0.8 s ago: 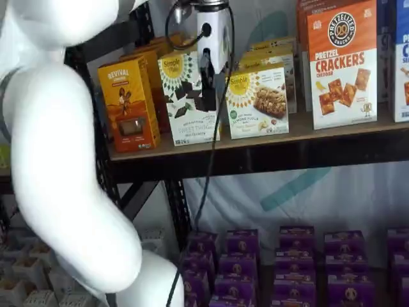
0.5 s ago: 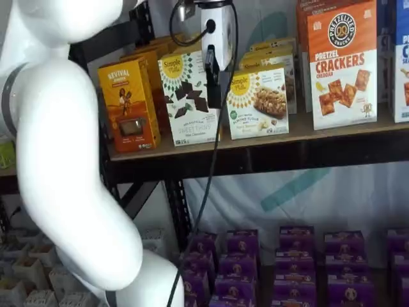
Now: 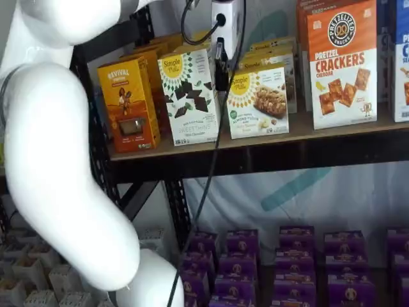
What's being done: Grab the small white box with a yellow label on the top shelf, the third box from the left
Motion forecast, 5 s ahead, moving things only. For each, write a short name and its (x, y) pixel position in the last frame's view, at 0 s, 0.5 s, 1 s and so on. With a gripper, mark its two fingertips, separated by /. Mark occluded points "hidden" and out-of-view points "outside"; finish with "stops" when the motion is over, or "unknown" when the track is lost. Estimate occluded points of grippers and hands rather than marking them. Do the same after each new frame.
small white box with yellow label: (257, 102) (257, 102) (257, 102) (257, 102) (257, 102) (257, 102) (256, 101) (256, 101) (252, 103) (244, 108) (236, 113)
gripper: (223, 89)/(231, 64) (232, 93)/(238, 69) (233, 95)/(239, 73) (234, 92)/(240, 70) (239, 99)/(245, 81) (240, 99)/(245, 83) (240, 97)/(244, 83) (241, 96)/(244, 85) (240, 95)/(243, 87) (238, 96)/(241, 89) (221, 102)/(224, 97)

